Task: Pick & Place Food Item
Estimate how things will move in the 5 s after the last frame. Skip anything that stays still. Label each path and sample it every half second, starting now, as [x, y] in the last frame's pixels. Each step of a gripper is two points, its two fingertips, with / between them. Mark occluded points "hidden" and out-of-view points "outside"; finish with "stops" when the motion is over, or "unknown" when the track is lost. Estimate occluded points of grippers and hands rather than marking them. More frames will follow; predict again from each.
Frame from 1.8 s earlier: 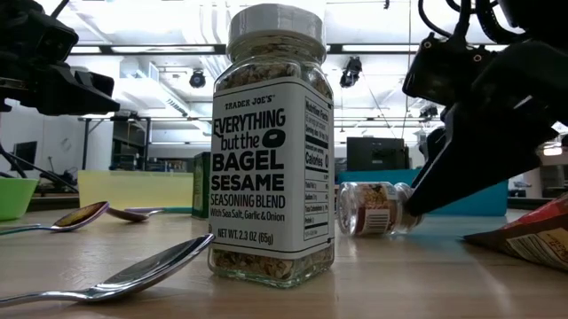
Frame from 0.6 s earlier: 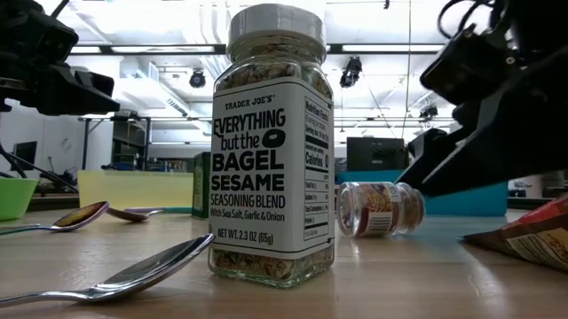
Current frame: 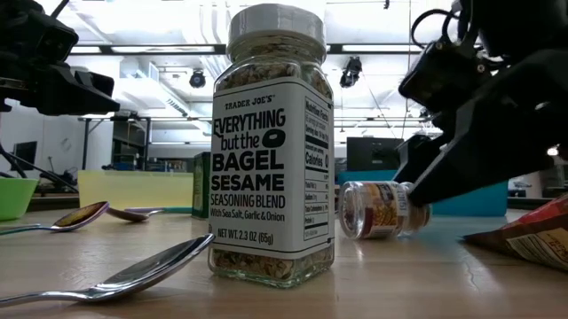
small clear spice jar with orange label: [383, 210] [384, 210] [380, 210] [378, 210] [377, 210] [378, 210] [387, 177] [408, 129] [424, 107] [434, 116] [452, 127]
robot's right gripper: [409, 201]/[378, 209] [416, 207]/[382, 213] [409, 209]/[390, 212] [407, 208]/[390, 211] [406, 206]/[389, 209] [405, 204]/[389, 208] [417, 175]/[400, 182] [428, 115]/[417, 124] [442, 103]/[439, 111] [437, 86]/[440, 91] [468, 102]/[473, 102]

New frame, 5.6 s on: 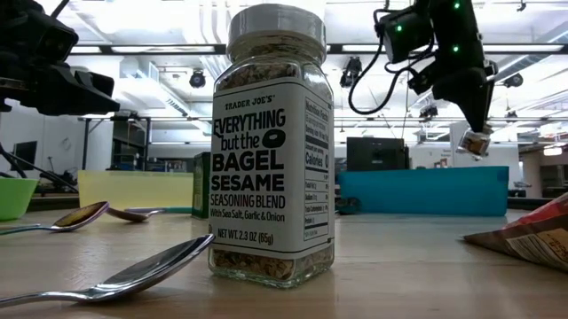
robot's right gripper: [478, 132]/[480, 128] [473, 141]/[476, 137] [487, 161]/[490, 157] [486, 171]/[489, 167] [482, 187]/[483, 182] [475, 185]/[478, 178] [473, 185]/[476, 177] [459, 164]/[467, 158] [409, 123]/[417, 126] [371, 85]/[376, 97] [345, 65]/[354, 91]

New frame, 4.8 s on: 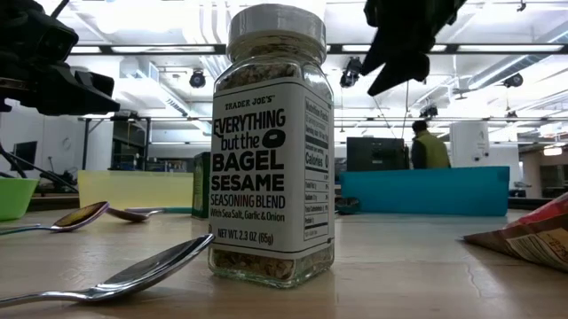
robot's right gripper: [360, 74]/[368, 94] [306, 48]/[316, 75] [247, 40]/[265, 67] [251, 79]/[277, 98] [251, 94]/[273, 113] [236, 116]/[262, 128] [243, 129]/[270, 142] [242, 128]/[269, 141] [249, 131]/[264, 139] stops

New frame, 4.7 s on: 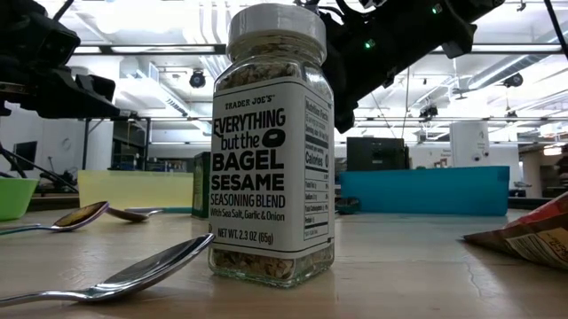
green herb jar with dark cap: hidden hidden hidden [330, 95] [382, 97] [419, 130] [452, 160] [466, 174] stops
robot's right gripper: [249, 132]/[264, 138] [249, 132]/[264, 138] [265, 94]/[278, 104] [318, 56]/[330, 66] [373, 69]/[387, 74] [414, 106]/[430, 109] [437, 137]/[455, 140] [448, 151]/[467, 153] [451, 156]/[470, 158] [450, 157]/[469, 159] [447, 160]/[475, 163]

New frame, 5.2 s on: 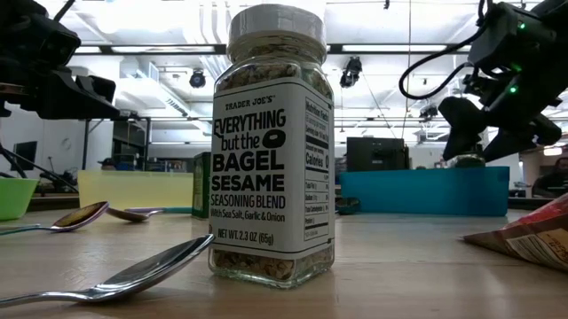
robot's right gripper: [444, 159]/[476, 162] [429, 135]/[459, 139] [411, 110]/[437, 116] [384, 79]/[403, 95] [373, 56]/[384, 78] [344, 57]/[347, 79] [292, 38]/[293, 66] [236, 51]/[241, 78] [231, 55]/[231, 83] [224, 75]/[241, 94] [221, 123]/[248, 131]

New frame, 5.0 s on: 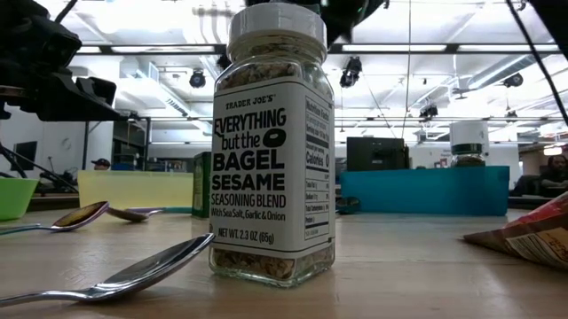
robot's right gripper: [221, 123]/[248, 131] [218, 146]/[248, 145] [220, 157]/[250, 154] [223, 168]/[252, 165] [227, 183]/[255, 179] [232, 186]/[248, 185] [233, 187]/[249, 185] [233, 187]/[250, 185] [234, 172]/[251, 171] [263, 139]/[277, 137] [325, 92]/[338, 92]

